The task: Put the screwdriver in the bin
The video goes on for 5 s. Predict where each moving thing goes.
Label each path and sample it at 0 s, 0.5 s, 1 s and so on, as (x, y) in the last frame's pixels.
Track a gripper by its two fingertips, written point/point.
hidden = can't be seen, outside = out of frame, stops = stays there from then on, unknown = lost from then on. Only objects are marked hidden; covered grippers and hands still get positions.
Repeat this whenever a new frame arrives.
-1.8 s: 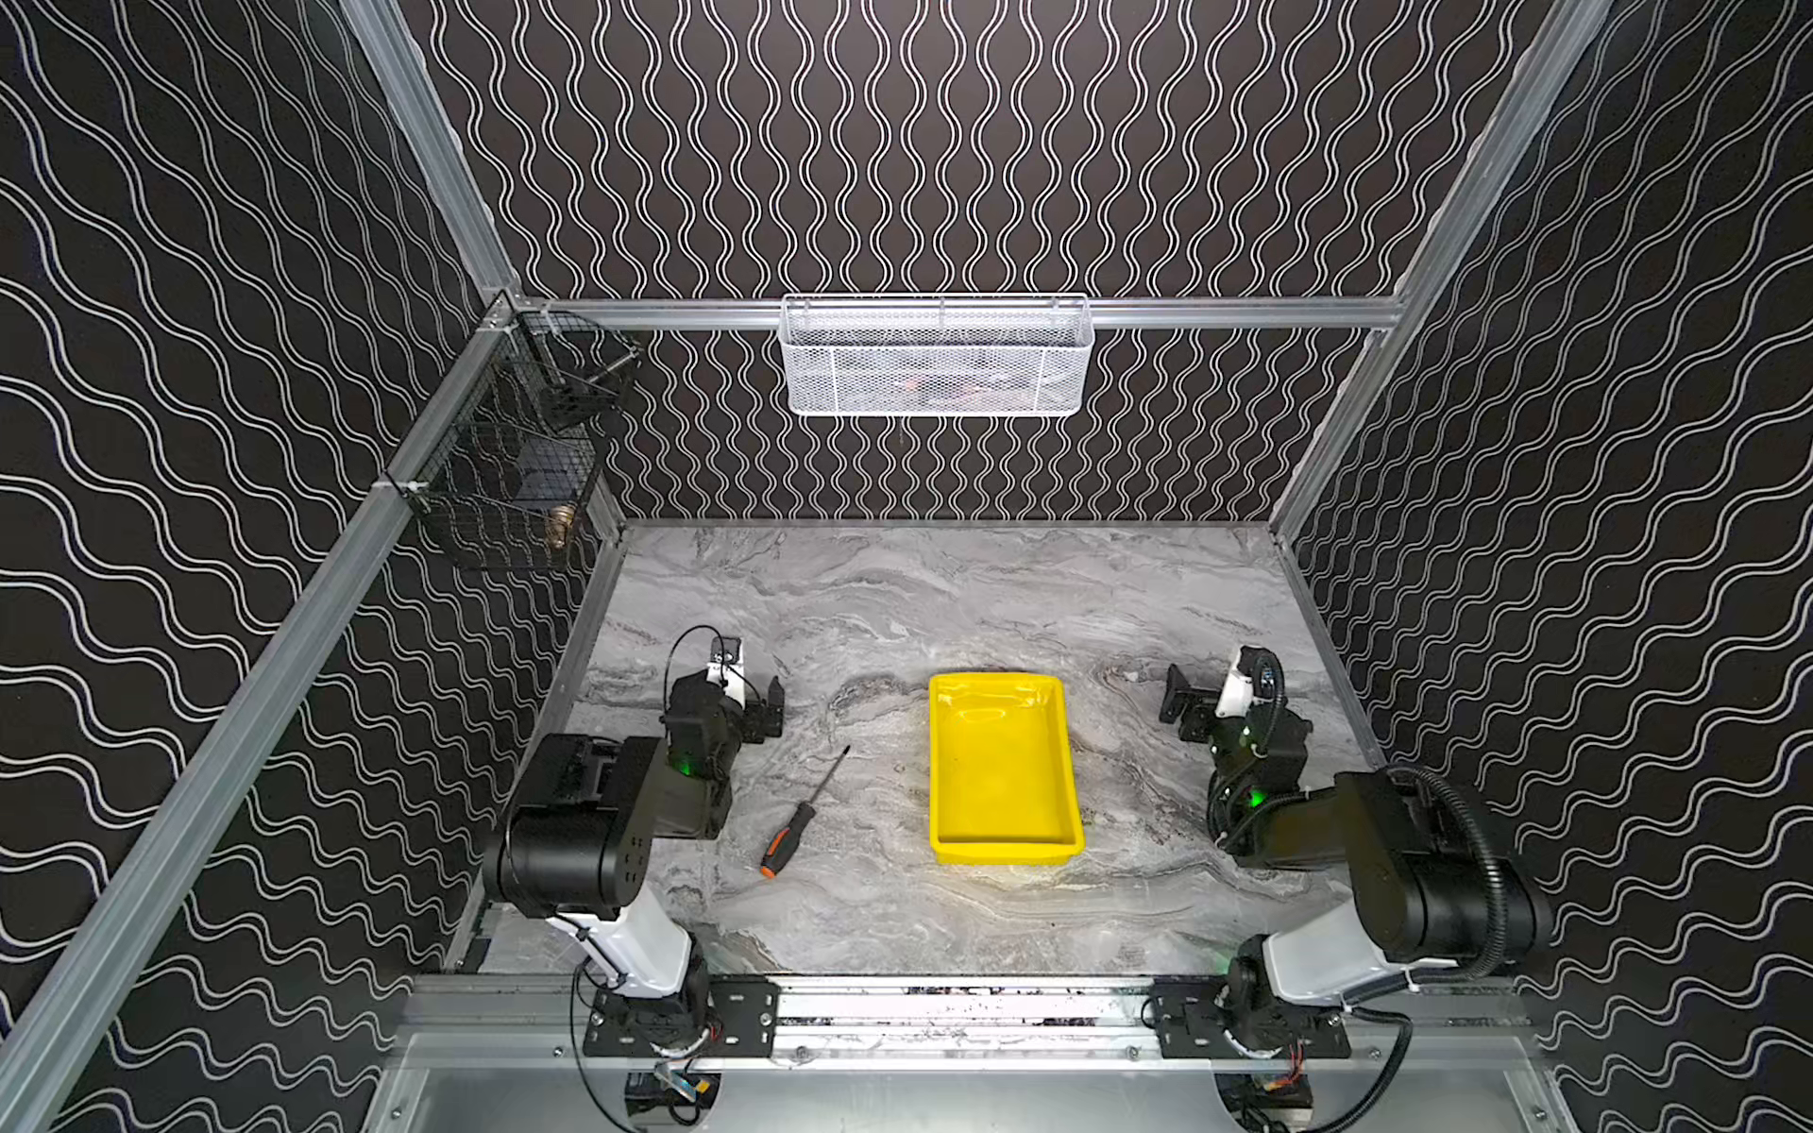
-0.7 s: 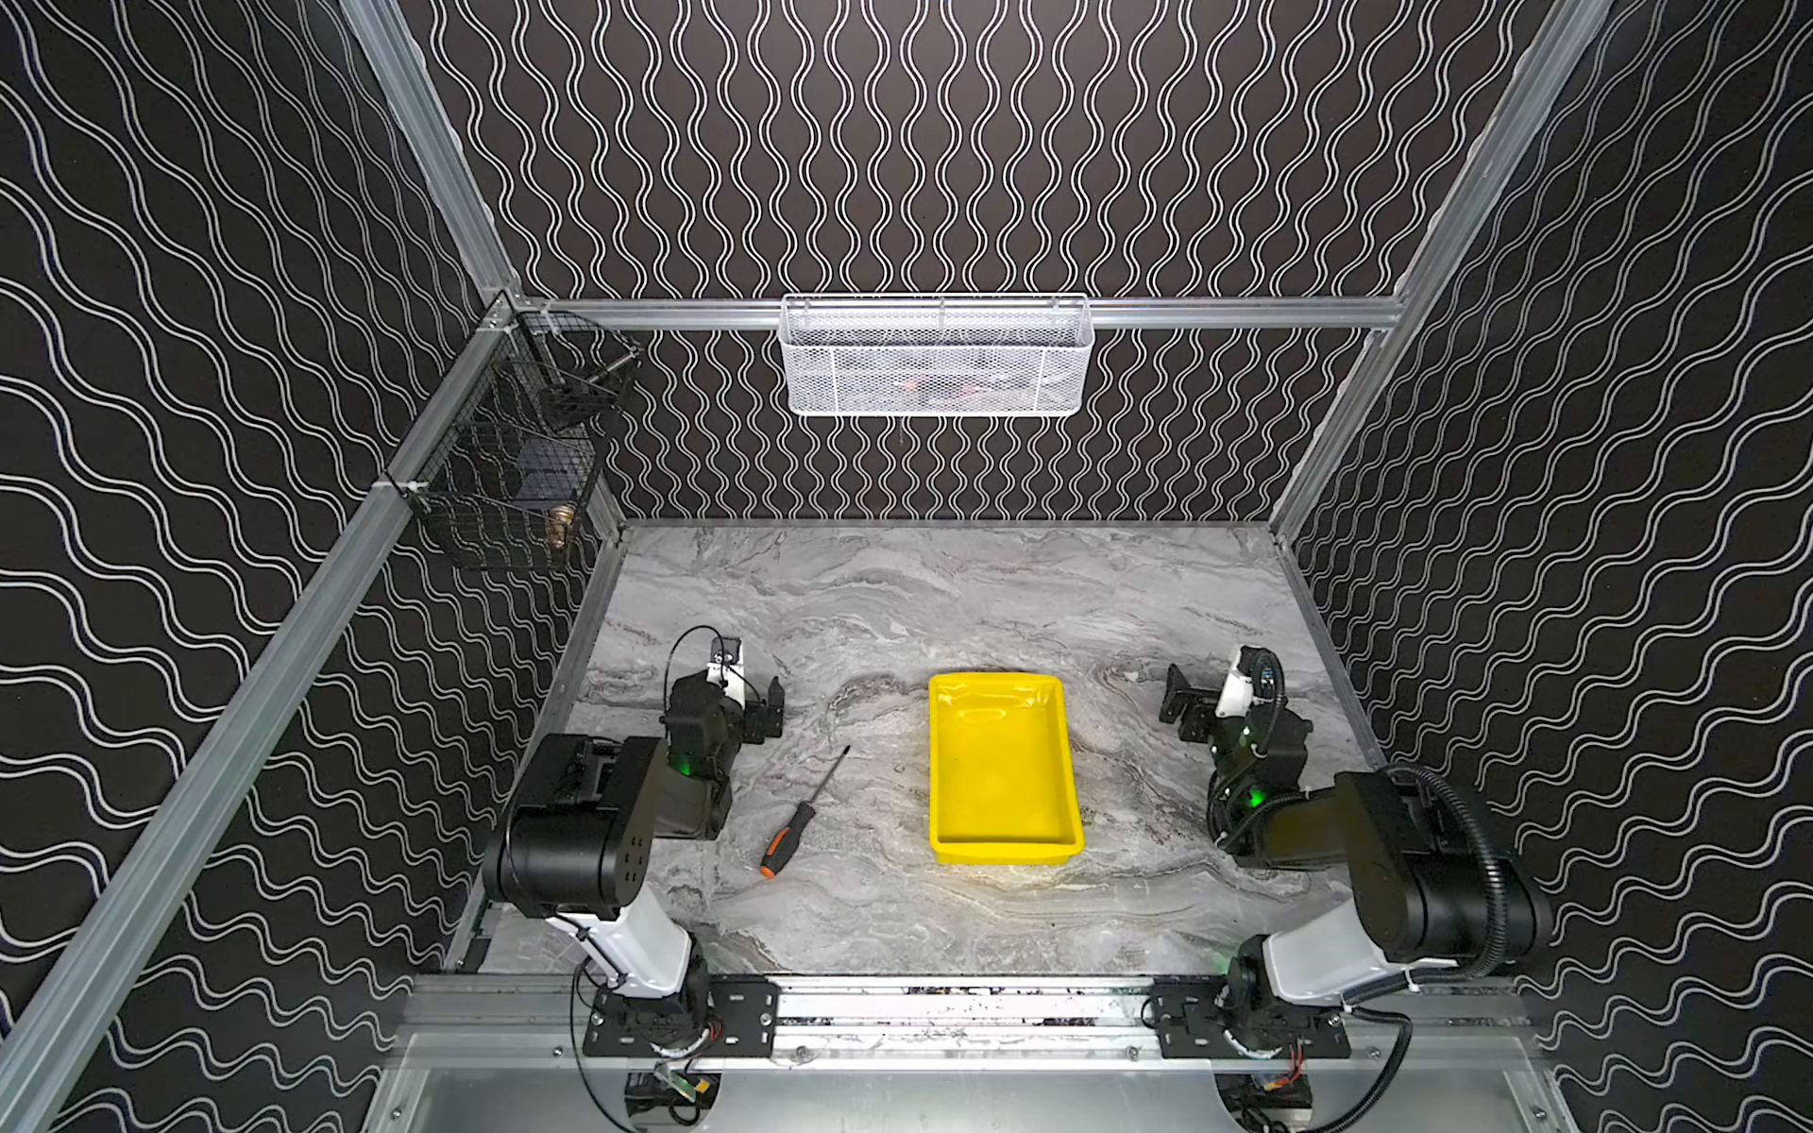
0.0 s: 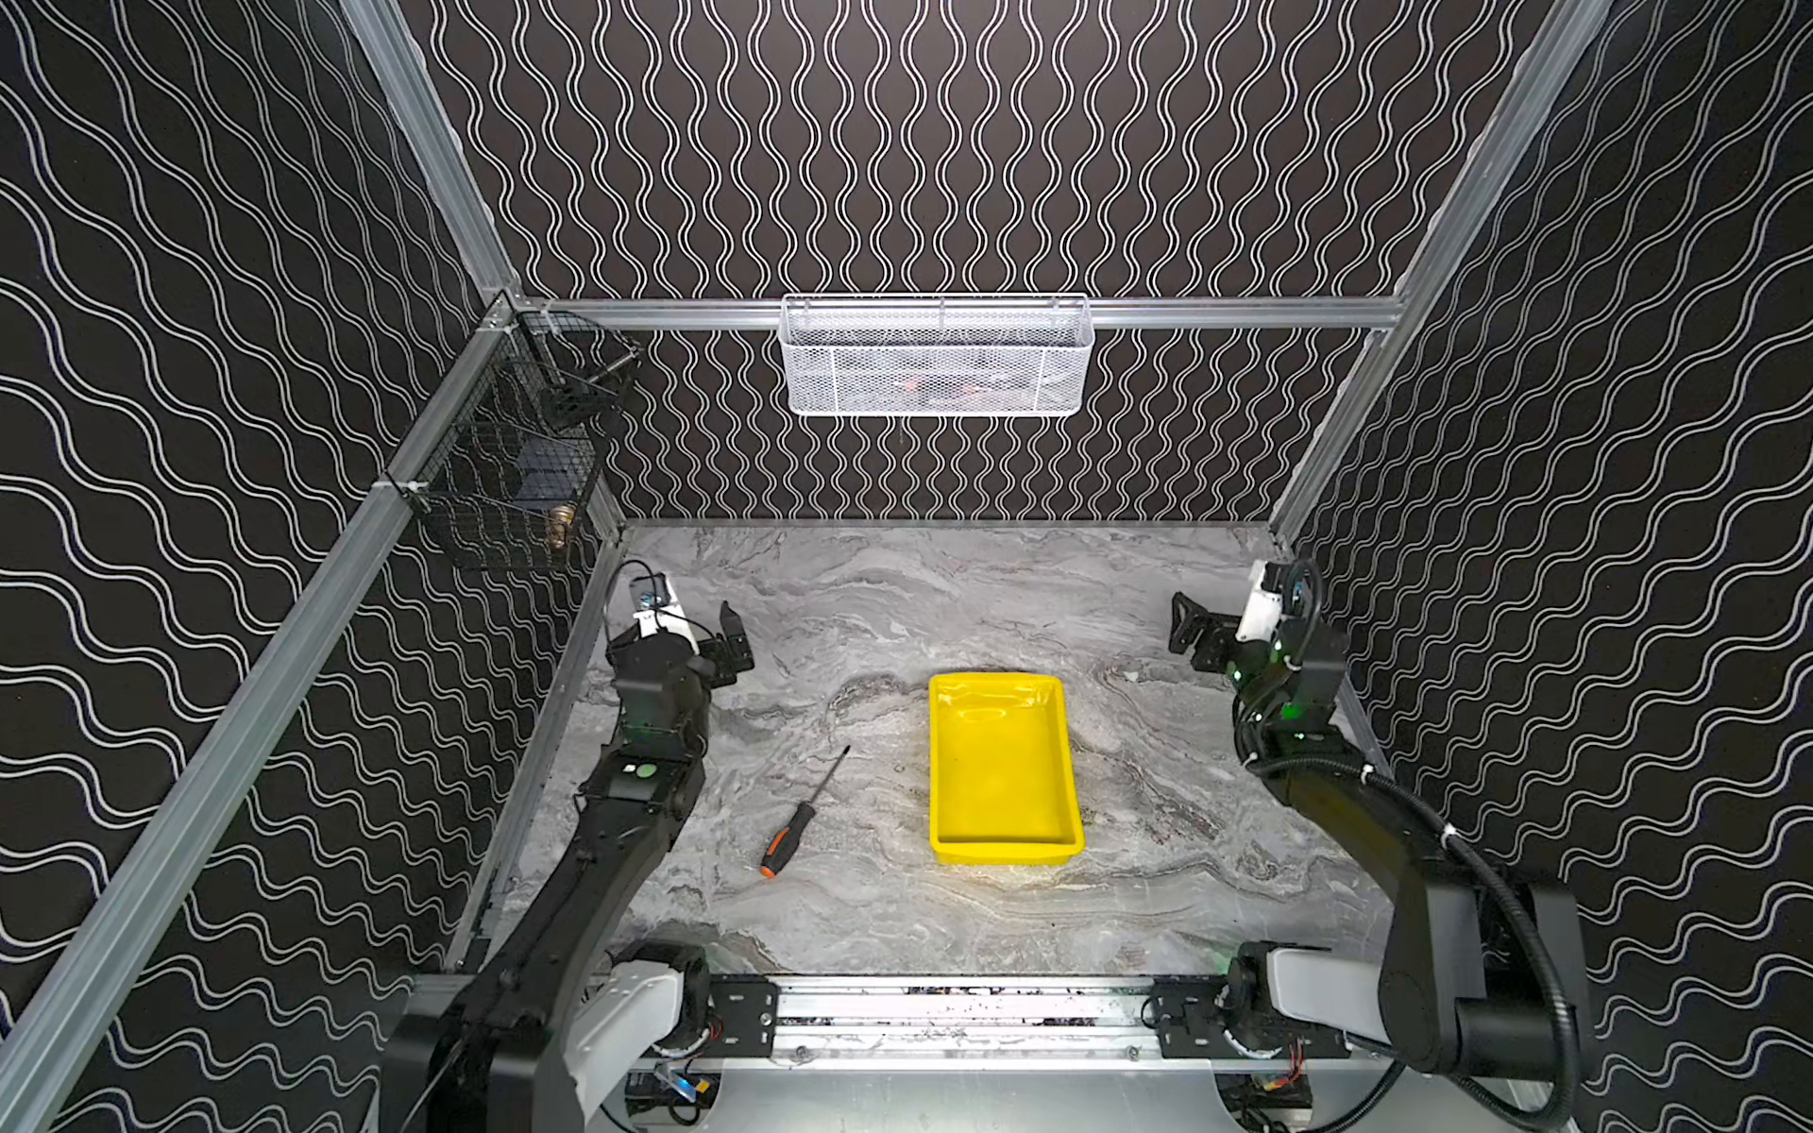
black and orange screwdriver: (802, 813) (802, 813) (802, 813) (802, 813) (803, 813) (812, 817) (820, 820) (829, 811) (856, 786) (916, 755) (979, 759)
left gripper: (615, 617)/(725, 600) (699, 716)/(790, 711) (736, 773)/(817, 775) (755, 813)/(828, 819) (761, 831)/(829, 836) (781, 833)/(830, 838) (801, 828)/(833, 833) (812, 820)/(843, 824) (837, 794)/(869, 802) (895, 764)/(926, 774) (956, 769)/(985, 782)
right gripper: (1178, 592)/(1278, 598) (1147, 615)/(1227, 615) (1138, 646)/(1213, 647) (1136, 660)/(1210, 663) stops

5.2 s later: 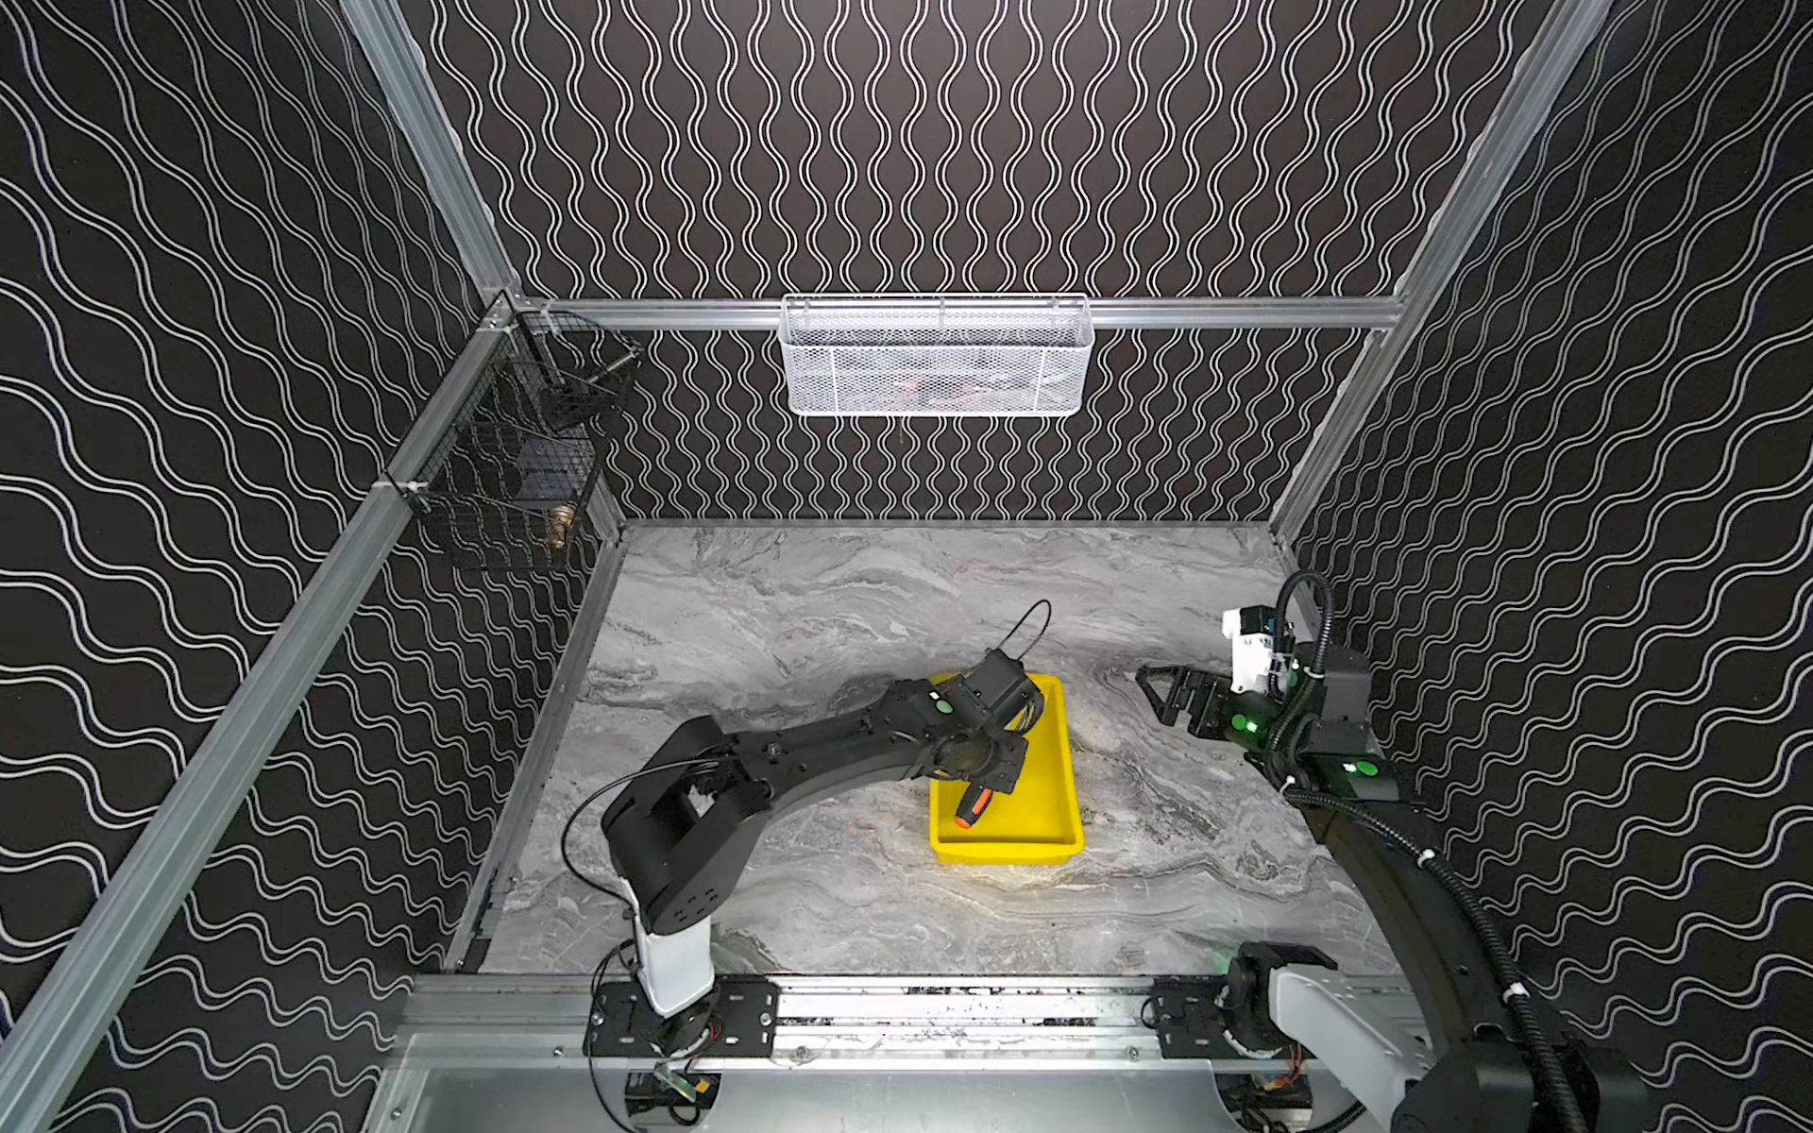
left gripper: (980, 776)/(1009, 790) (974, 790)/(1003, 804) (972, 790)/(1003, 807) (969, 783)/(1017, 803) (965, 771)/(1026, 793) (919, 738)/(988, 756) (858, 697)/(932, 708) (818, 681)/(903, 691) (703, 677)/(802, 683) (686, 683)/(771, 685) (680, 660)/(751, 669)
right gripper: (1139, 671)/(1212, 674) (1130, 674)/(1204, 677) (1128, 677)/(1201, 677) (1135, 677)/(1208, 679) (1138, 679)/(1212, 680) (1145, 674)/(1220, 676) (1153, 666)/(1229, 671) (1169, 666)/(1250, 675) (1173, 688)/(1261, 700) stops

